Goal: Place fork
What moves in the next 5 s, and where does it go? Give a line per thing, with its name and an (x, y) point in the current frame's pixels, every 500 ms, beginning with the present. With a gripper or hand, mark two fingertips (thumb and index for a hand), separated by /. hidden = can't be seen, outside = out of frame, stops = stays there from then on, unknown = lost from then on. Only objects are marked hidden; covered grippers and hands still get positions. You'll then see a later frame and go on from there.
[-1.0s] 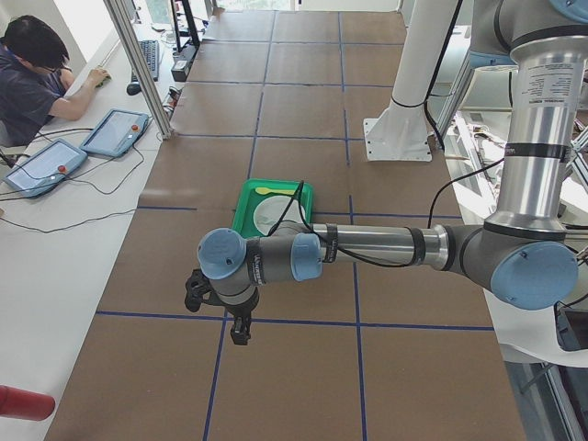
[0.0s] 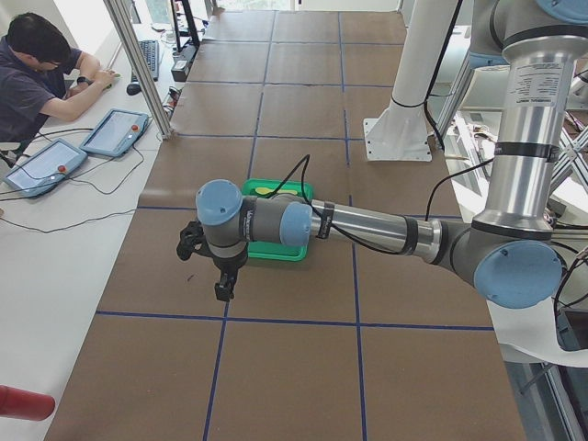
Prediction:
pale green plastic fork: hidden hidden (278, 224) (278, 224) (278, 224) (278, 224) (278, 223) (277, 219) (275, 221) (270, 233) (268, 240)
robot gripper: (222, 300)/(225, 296) (244, 261)/(245, 257) (264, 224)/(265, 220) (272, 228)/(273, 222) (277, 229)/(277, 224) (277, 228)/(277, 223) (276, 226)/(276, 222) (276, 221)/(276, 218) (274, 224)/(274, 220) (269, 236)/(269, 233) (258, 243)/(260, 239)
hand in image (person's right) on the left: (107, 74)/(116, 78) (101, 75)/(109, 80) (96, 75)/(102, 82) stops
hand in image (person's left) on the right: (72, 90)/(67, 96) (81, 82)/(74, 88) (89, 75)/(81, 80) (89, 76)/(80, 82) stops

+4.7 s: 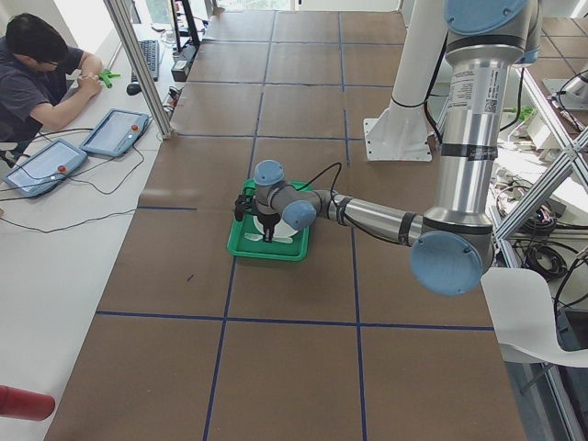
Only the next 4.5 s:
robot gripper: (266, 242)/(267, 238) (251, 244)/(253, 240) (236, 247)/(239, 243) (221, 250)/(225, 245) (230, 280)/(234, 275) (241, 312)/(244, 306) (250, 338)/(253, 333) stops

